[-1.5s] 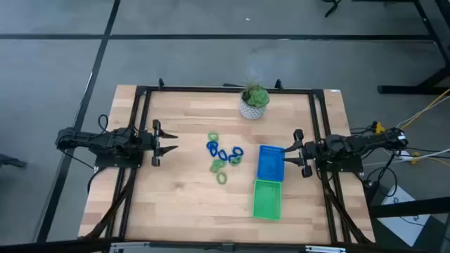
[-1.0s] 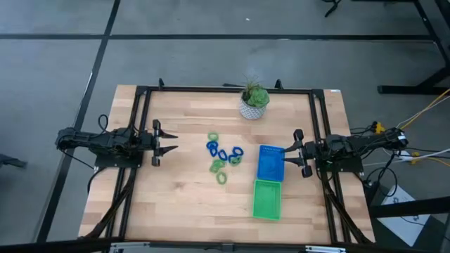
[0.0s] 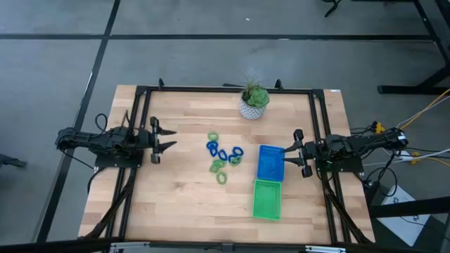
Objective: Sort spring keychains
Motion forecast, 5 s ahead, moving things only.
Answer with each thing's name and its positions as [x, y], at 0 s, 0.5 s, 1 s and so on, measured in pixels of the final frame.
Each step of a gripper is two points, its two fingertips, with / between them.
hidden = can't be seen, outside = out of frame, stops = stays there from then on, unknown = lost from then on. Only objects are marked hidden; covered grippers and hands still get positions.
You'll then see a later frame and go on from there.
left gripper: [177, 132]/[177, 142] [182, 133]/[182, 143] [186, 135]/[187, 144] [193, 136]/[193, 145] [203, 137]/[202, 146] [213, 138]/[210, 147] [212, 140]/[208, 148] [213, 142]/[209, 148] [212, 142]/[210, 146] [211, 142]/[209, 144] [213, 138]/[211, 140]

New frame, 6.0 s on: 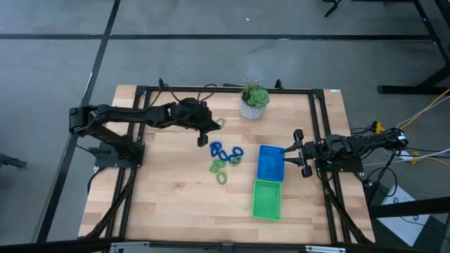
green spring keychain: [220, 123] [229, 129] [231, 143] [244, 164] [254, 176] [262, 184] [267, 191] [265, 191] [265, 188] [263, 196] [261, 207]
left gripper: [221, 126]/[220, 129] [230, 134]/[229, 136] [231, 147]/[231, 149] [244, 169]/[243, 171] [253, 179]/[252, 181] [260, 186]/[259, 189] [266, 192]/[264, 194] [265, 191]/[263, 193] [263, 189]/[261, 192] [262, 197]/[260, 200] [266, 196]/[262, 202]

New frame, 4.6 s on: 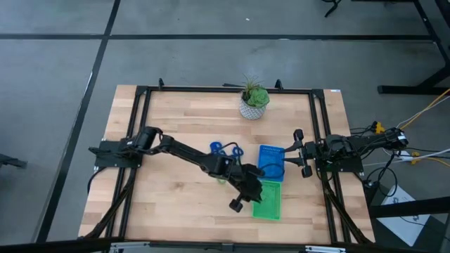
green spring keychain: [263, 198] [261, 209] stops
blue spring keychain: [216, 145] [216, 145] [216, 145] hidden hidden hidden hidden hidden hidden [226, 134] [231, 135]
left gripper: [262, 199]/[260, 202] [267, 195]/[262, 202] [256, 184]/[252, 191] [242, 167]/[239, 174] [233, 157]/[231, 164] [223, 149]/[221, 156] [221, 144]/[219, 151] [220, 145]/[219, 149] [221, 144]/[220, 146] [225, 135]/[224, 137] [230, 135]/[229, 138]

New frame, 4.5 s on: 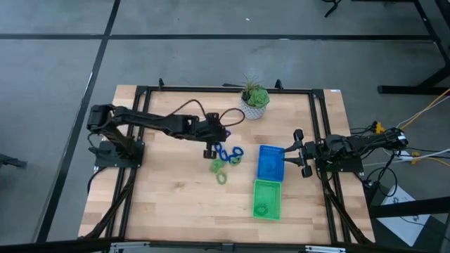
blue spring keychain: [226, 134] [231, 135] [237, 135] [243, 137] [252, 147] [256, 152] [257, 156] [261, 163] [268, 170] [269, 168] [268, 163]
left gripper: [225, 135]/[224, 137] [230, 135]/[229, 138] [235, 136]/[234, 138] [241, 138]/[240, 141] [250, 149]/[250, 151] [254, 153]/[253, 155] [255, 157]/[254, 159] [259, 164]/[258, 166] [267, 170]/[266, 172] [269, 168]/[268, 170] [269, 161]/[268, 164]

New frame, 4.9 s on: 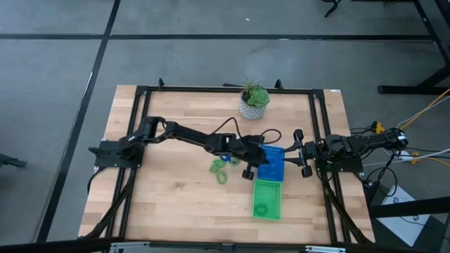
left gripper: [269, 162]/[269, 164] [270, 160]/[268, 165] [270, 158]/[267, 167] [264, 161]/[261, 169] [245, 160]/[241, 168] [225, 160]/[221, 167] [215, 162]/[211, 169] stops

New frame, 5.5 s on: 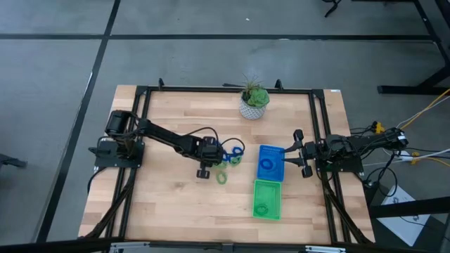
green spring keychain: [214, 166] [214, 161] [213, 153] [216, 152] [225, 160] [234, 170] [243, 181] [250, 183] [257, 186] [262, 187] [266, 189]
left gripper: [213, 164]/[212, 167] [213, 159]/[212, 162] [214, 150]/[214, 153] [218, 148]/[217, 151] [228, 157]/[227, 160] [238, 167]/[236, 170] [247, 177]/[245, 180] [253, 179]/[251, 182] [259, 182]/[257, 186] [265, 184]/[263, 188] [270, 186]/[268, 190]

